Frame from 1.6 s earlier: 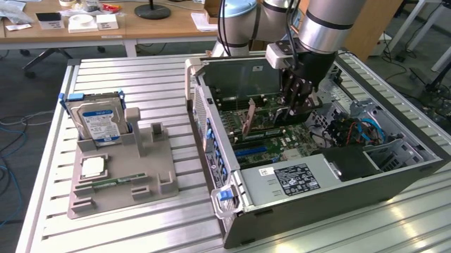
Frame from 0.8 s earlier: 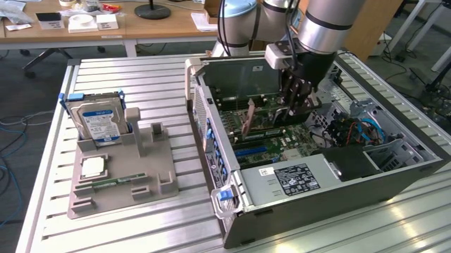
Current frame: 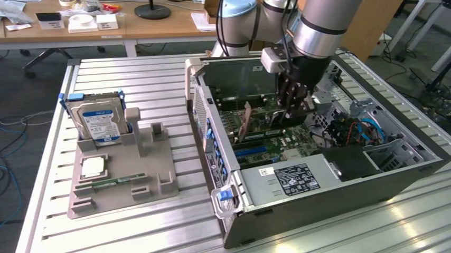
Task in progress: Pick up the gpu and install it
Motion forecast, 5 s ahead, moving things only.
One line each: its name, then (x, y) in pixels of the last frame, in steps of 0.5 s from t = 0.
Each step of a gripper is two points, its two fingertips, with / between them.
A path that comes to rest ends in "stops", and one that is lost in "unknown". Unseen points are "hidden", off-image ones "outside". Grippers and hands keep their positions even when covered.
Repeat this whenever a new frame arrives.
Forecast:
graphics card with metal bracket: (274, 122) (273, 123) (273, 124) (272, 126) (272, 127) (271, 128) (270, 129) (269, 130) stops
gripper: (281, 116)/(284, 121) (280, 117)/(283, 122) (280, 117)/(283, 123) (279, 120)/(282, 125) (279, 120)/(282, 126) (278, 121)/(282, 127) (278, 122)/(281, 127) (277, 122)/(280, 128) (275, 123)/(278, 129) stops

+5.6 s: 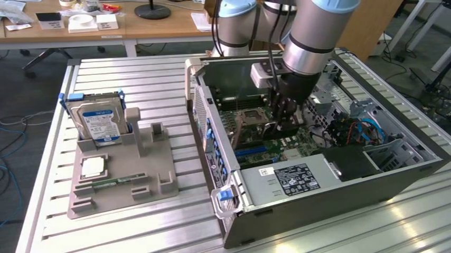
graphics card with metal bracket: (266, 134) (264, 135) (263, 135) (261, 136) (260, 137) (259, 138) (258, 139) stops
gripper: (273, 127)/(276, 133) (271, 128)/(274, 134) (270, 129)/(273, 134) (268, 130)/(271, 136) (267, 131)/(270, 137) (266, 132)/(268, 137) (265, 133)/(267, 139) (264, 134)/(266, 140) stops

